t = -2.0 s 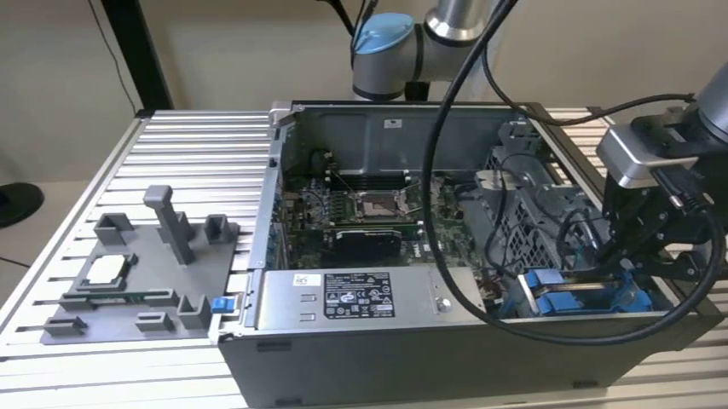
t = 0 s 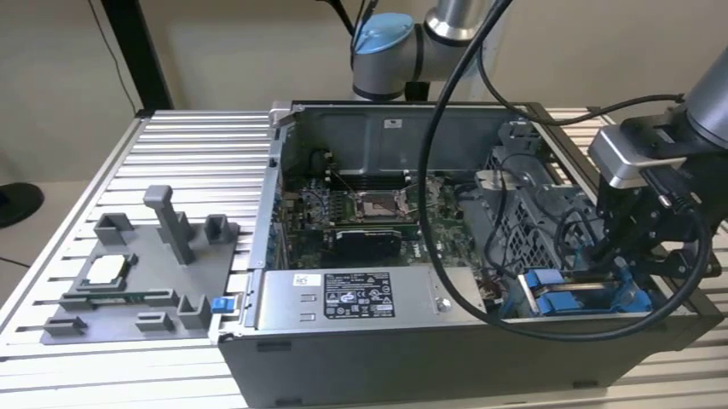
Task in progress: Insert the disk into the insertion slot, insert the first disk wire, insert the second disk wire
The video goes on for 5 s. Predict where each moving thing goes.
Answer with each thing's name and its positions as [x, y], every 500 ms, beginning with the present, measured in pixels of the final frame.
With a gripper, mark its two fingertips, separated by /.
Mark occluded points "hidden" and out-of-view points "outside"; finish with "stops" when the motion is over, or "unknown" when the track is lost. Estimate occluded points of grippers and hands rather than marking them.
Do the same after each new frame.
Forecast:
gripper: [603, 260]/[603, 260] [602, 261]/[602, 261] [601, 263]/[601, 263] [598, 267]/[598, 267] [593, 246]/[613, 278] [594, 213]/[639, 284] [603, 208]/[650, 279] [619, 205]/[669, 275] [628, 204]/[679, 274] [621, 204]/[670, 274] [620, 204]/[668, 274]

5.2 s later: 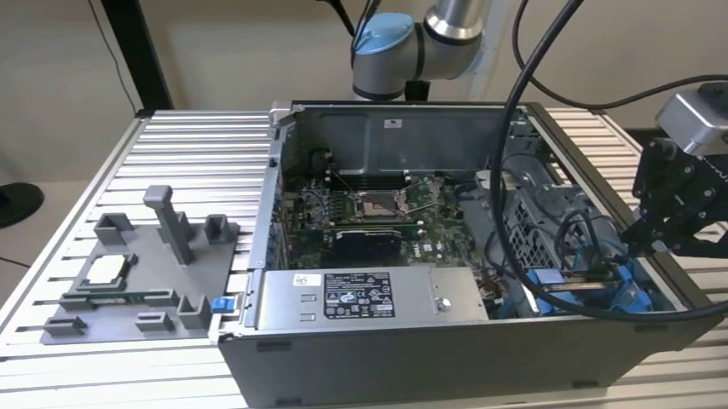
gripper: [620, 204]/[668, 275] [633, 243]/[633, 243] [635, 233]/[635, 233] [626, 227]/[626, 227] [607, 227]/[607, 227] [587, 228]/[587, 228] [577, 230]/[577, 230] [580, 230]/[580, 230] [589, 231]/[589, 231] [599, 233]/[599, 233] [609, 236]/[609, 236]

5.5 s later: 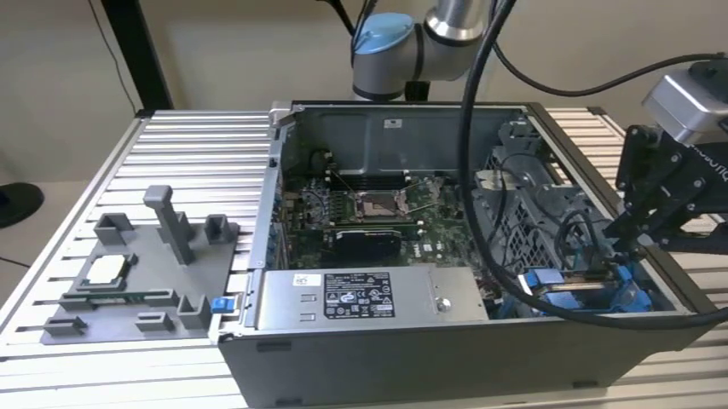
gripper: [620, 239]/[620, 239] [626, 223]/[651, 257] [630, 203]/[690, 278] [634, 209]/[694, 284] [638, 211]/[698, 286] [633, 212]/[692, 287] [634, 213]/[691, 289] [631, 213]/[685, 288] [628, 213]/[679, 288] [626, 212]/[676, 288] [635, 212]/[686, 287]

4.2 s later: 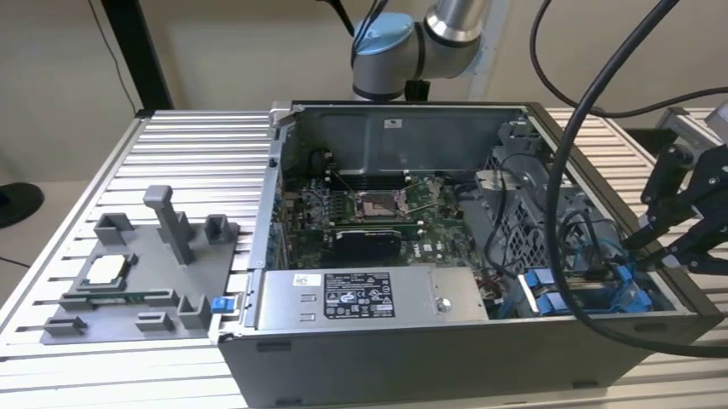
gripper: [625, 213]/[675, 288] [631, 212]/[681, 287] [635, 213]/[686, 288] [634, 213]/[682, 288] [633, 214]/[681, 288] [633, 214]/[681, 288] [632, 210]/[677, 285] [631, 208]/[675, 283] [635, 225]/[657, 266] [638, 245]/[638, 245] [636, 243]/[636, 243]

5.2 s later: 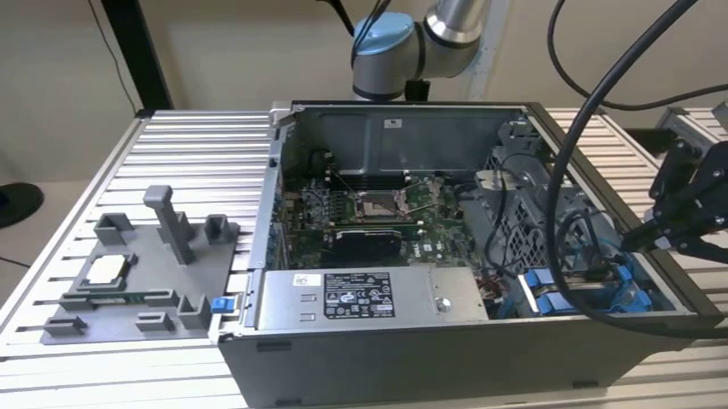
blue disk data cable: [599, 245] [597, 245] [592, 244] [583, 243] [577, 243] [573, 245] [575, 248] [575, 250] stops
gripper: [635, 242]/[635, 242] [634, 236]/[634, 236] [624, 233]/[624, 233] [606, 234]/[606, 234] [588, 236]/[588, 236] [588, 238]/[588, 238] [594, 242]/[594, 242] [595, 247]/[595, 247] [600, 252]/[600, 252] [594, 257]/[594, 257] [590, 262]/[590, 262]

